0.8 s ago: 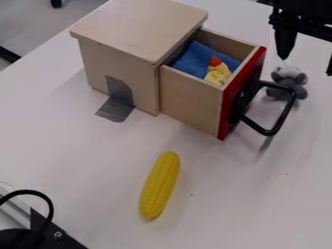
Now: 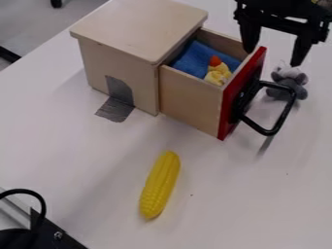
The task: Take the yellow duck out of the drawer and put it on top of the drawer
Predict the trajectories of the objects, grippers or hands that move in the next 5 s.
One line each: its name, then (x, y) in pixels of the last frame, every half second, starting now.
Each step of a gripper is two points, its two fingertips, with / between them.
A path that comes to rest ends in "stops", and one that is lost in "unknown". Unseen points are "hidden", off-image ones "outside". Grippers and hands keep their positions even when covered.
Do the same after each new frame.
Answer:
yellow plush duck: (218, 73) (218, 73) (218, 73) (217, 74) (218, 75) (214, 74) (210, 72) stops
black robot gripper: (249, 53)/(295, 66) (223, 59)/(266, 72) (198, 65)/(237, 78) (191, 72)/(222, 84) (201, 78)/(217, 83) (208, 62)/(216, 65) (208, 34)/(217, 36) (200, 19)/(216, 22) (186, 29)/(230, 37) (182, 56)/(226, 66) (185, 71)/(221, 80)

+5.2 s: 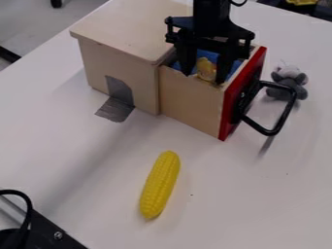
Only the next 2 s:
yellow plush duck: (210, 72) (212, 67) (217, 33) (182, 5) (150, 17)
black robot gripper: (187, 76)/(219, 85) (198, 71)/(209, 74) (204, 31)/(214, 33) outside (136, 18)/(145, 19)

